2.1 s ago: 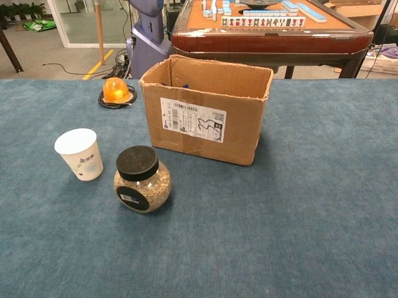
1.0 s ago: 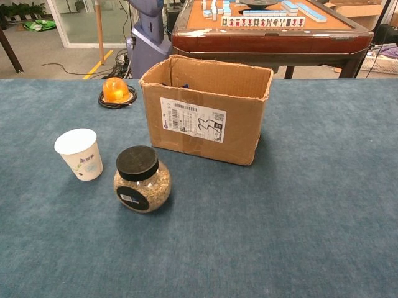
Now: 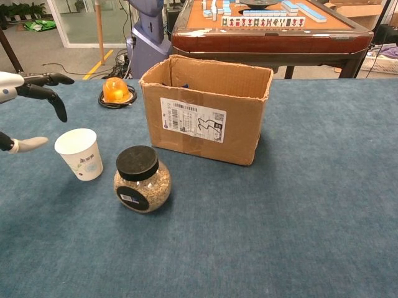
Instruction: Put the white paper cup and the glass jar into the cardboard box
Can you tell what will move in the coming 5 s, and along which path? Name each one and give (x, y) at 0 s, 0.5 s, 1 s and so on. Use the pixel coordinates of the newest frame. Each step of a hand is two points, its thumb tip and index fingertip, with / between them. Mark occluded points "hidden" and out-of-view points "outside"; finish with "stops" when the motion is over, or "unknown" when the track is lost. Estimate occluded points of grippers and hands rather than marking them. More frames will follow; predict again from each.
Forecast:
white paper cup: (80, 154) (80, 154) (80, 154) (79, 154) (75, 155) (58, 148) (47, 132) (60, 70) (101, 26) (162, 38) (184, 58)
five-fingered robot hand: (47, 140)/(65, 120) (56, 160)/(72, 135) (61, 165)/(73, 143) (61, 169)/(66, 152) (61, 164)/(57, 157) (47, 154)/(41, 147) (34, 133)/(29, 125) (42, 67)/(35, 56) (83, 17)/(77, 4) (155, 33)/(148, 23) (175, 48)/(170, 27)

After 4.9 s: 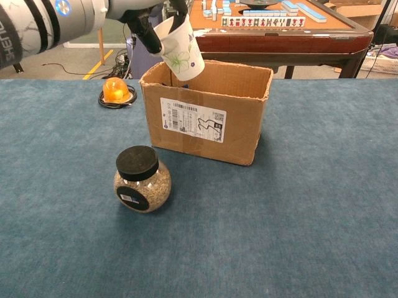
white paper cup: (180, 47) (201, 104) (198, 106) stops
five-fingered robot hand: (176, 43)/(170, 34) (169, 64)/(173, 0) (123, 75)/(149, 0) (90, 111)/(148, 28) (74, 166)/(135, 104) (88, 191)/(141, 136) (106, 196)/(157, 141) (120, 196)/(167, 144) (130, 197)/(169, 154) (134, 196)/(164, 161) (132, 198)/(163, 163)

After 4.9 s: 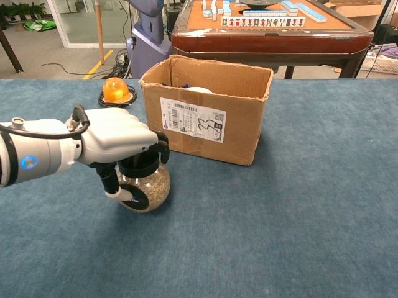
glass jar with black lid: (142, 179) (139, 181) (132, 178) (104, 138) (86, 67) (135, 22) (173, 26) (190, 41) (197, 65) (198, 77) (198, 77)
five-fingered robot hand: (132, 197)/(164, 163) (131, 198)/(160, 163) (124, 196)/(153, 158) (97, 160)/(125, 119) (80, 86)/(107, 42) (130, 35)/(155, 0) (172, 40)/(193, 0) (190, 57)/(210, 15) (193, 65)/(209, 13) (158, 68)/(158, 15) (90, 76)/(82, 26)

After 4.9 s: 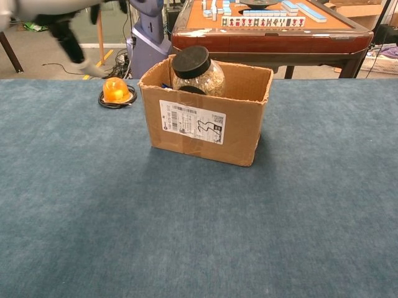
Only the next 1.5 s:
five-fingered robot hand: (105, 74)/(94, 23) (30, 83)/(35, 38) outside outside

